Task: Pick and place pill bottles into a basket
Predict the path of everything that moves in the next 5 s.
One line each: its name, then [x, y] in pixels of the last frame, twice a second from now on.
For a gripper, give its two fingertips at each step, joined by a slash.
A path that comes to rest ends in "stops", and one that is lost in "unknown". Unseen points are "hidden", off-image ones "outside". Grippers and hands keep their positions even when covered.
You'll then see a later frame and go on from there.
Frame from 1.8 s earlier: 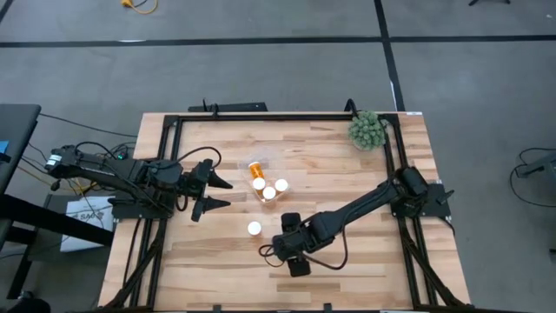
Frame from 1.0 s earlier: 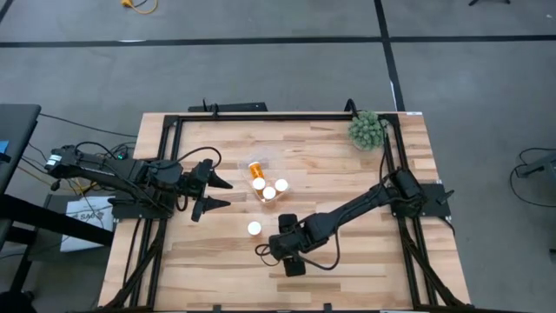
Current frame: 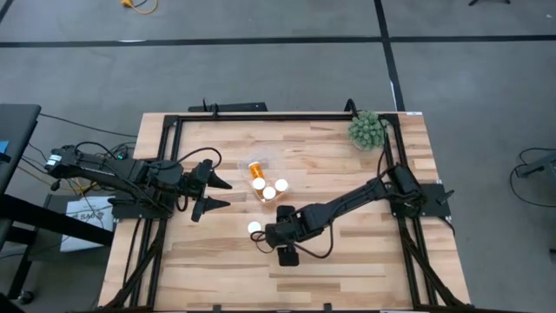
orange pill bottle with white cap: hidden hidden [304, 244] [321, 250] [320, 248] [313, 245] [308, 244] hidden [311, 246] stops
robot's right gripper: [278, 248]/[277, 232] [276, 241]/[276, 228] [280, 240]/[280, 231] [303, 236]/[304, 220] [320, 243]/[333, 231] [307, 251]/[324, 251] [303, 247]/[320, 248] [304, 239]/[321, 241] [306, 235]/[322, 236] [303, 234]/[320, 235] [304, 242]/[320, 241]

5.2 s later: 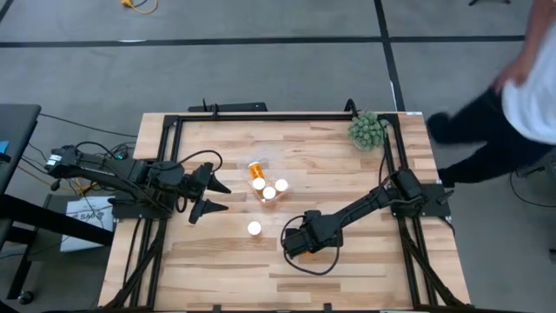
robot's left gripper: [231, 193]/[229, 207] [231, 193]/[229, 207] [231, 192]/[229, 207] [231, 192]/[229, 207] [231, 192]/[229, 206] [232, 189]/[230, 204] [232, 182]/[233, 196] [231, 174]/[234, 187] stops
robot's right gripper: [304, 242]/[320, 241] [304, 242]/[320, 242] [307, 242]/[318, 242] [306, 242]/[317, 241] [302, 235]/[312, 233] [293, 209]/[302, 204] [271, 162]/[280, 157] [255, 141]/[263, 136] [257, 150]/[265, 145] [255, 155]/[263, 149] [255, 156]/[263, 149]

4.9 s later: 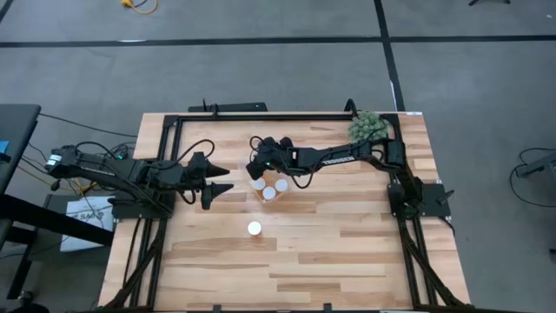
robot's left gripper: [230, 172]/[234, 185] [230, 173]/[234, 186] [231, 174]/[234, 187] [231, 174]/[234, 187] [231, 181]/[232, 195] [231, 184]/[232, 198] [247, 210]/[244, 226] [251, 208]/[248, 224] [253, 216]/[249, 231] stops
robot's right gripper: [255, 156]/[263, 149] [255, 157]/[264, 150] [255, 162]/[265, 154] [257, 164]/[267, 155] [254, 172]/[259, 158] [284, 170]/[288, 155] [307, 160]/[318, 147] [320, 166]/[333, 156] [316, 168]/[329, 158] [315, 175]/[327, 164] [315, 175]/[327, 165]

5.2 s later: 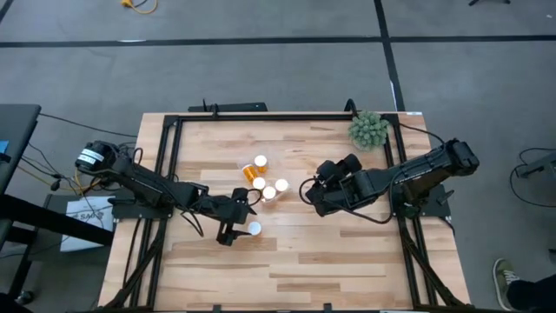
orange pill bottle with white cap: [255, 230] [255, 230] [255, 230] [255, 230] [255, 230] [255, 230] [255, 230] [254, 229] [254, 225] [258, 214] [264, 196]
robot's left gripper: [256, 215]/[251, 233] [260, 220]/[254, 238] [258, 219]/[252, 236] [259, 220]/[253, 238] [261, 221]/[254, 238] [260, 223]/[255, 237] [259, 225]/[255, 236] [259, 225]/[255, 236] [258, 220]/[254, 231] [263, 208]/[258, 220] [271, 187]/[267, 199]

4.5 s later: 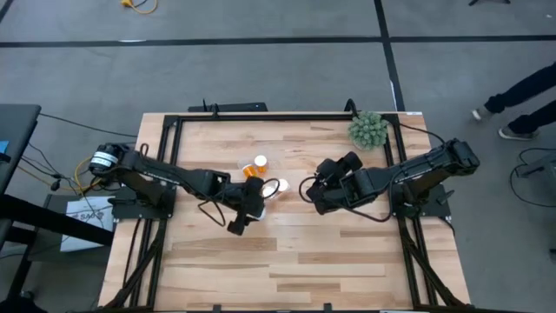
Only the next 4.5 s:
orange pill bottle with white cap: [258, 214] [264, 196] [270, 178] [273, 172] [274, 174] stops
robot's left gripper: [263, 208]/[258, 220] [271, 187]/[267, 199] [276, 161]/[274, 173] [276, 167]/[274, 178] [277, 168]/[274, 179] [276, 167]/[273, 178] [274, 155]/[274, 167] [249, 163]/[249, 176] [235, 173]/[236, 184] [230, 175]/[230, 186]
robot's right gripper: [316, 173]/[328, 162] [322, 169]/[334, 159] [335, 156]/[348, 146] [337, 148]/[350, 138] [337, 148]/[349, 138] [336, 148]/[349, 138] [324, 150]/[337, 140] [306, 165]/[315, 152] [300, 164]/[310, 151] [297, 174]/[306, 160]

